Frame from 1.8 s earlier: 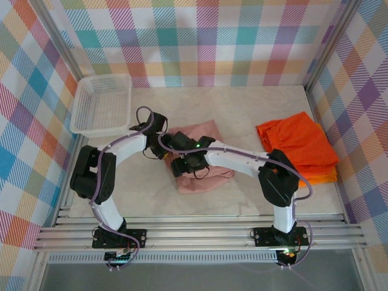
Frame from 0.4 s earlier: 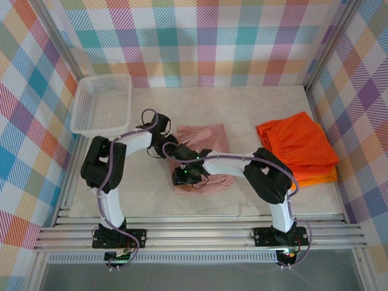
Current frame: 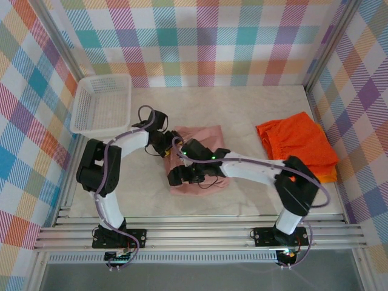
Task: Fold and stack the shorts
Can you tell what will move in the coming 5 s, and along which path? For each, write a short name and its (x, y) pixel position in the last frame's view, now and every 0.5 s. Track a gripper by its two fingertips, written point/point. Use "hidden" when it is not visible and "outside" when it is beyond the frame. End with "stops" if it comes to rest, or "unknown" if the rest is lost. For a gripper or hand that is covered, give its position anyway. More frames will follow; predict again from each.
pink shorts: (198, 160) (198, 160) (198, 161) (198, 161) (197, 161) (198, 161) (198, 161) (198, 161) (197, 161) (201, 160) (224, 155)
robot's left gripper: (170, 151)/(180, 142) (166, 146)/(179, 131) (190, 166)/(204, 153) (200, 178)/(215, 170) (196, 177)/(213, 170) (181, 151)/(197, 141) (175, 168)/(191, 159) (175, 168)/(190, 158) (175, 168)/(190, 158) (168, 165)/(182, 154) (161, 162)/(175, 150)
robot's right gripper: (171, 182)/(185, 180) (200, 137)/(215, 143) (194, 121)/(207, 130) (194, 125)/(207, 135) (194, 124)/(206, 134) (216, 121)/(231, 127) (218, 148)/(232, 153) (214, 154)/(225, 159) (209, 157)/(217, 161) (216, 159)/(216, 159) (237, 144)/(238, 144)

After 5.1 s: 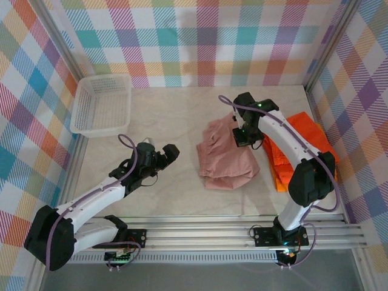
pink shorts: (228, 154) (259, 152) (277, 143) (288, 144) (297, 145) (297, 148) stops
robot's left gripper: (162, 162)/(176, 150) (166, 162)/(180, 150) (167, 162)/(180, 151) (167, 163)/(181, 152) (167, 165)/(181, 153) (168, 165)/(181, 153) (167, 164)/(181, 153) (165, 165)/(179, 153) (156, 163)/(171, 152) (120, 144)/(144, 138) (107, 152)/(128, 144)
robot's right gripper: (243, 144)/(244, 143) (268, 138)/(268, 138) (282, 128)/(283, 127) (302, 123)/(302, 123) (315, 128)/(316, 128) (317, 137)/(335, 130) (274, 125)/(296, 132) (258, 133)/(270, 147) (262, 131)/(270, 147) (252, 130)/(270, 133) (248, 144)/(267, 141)

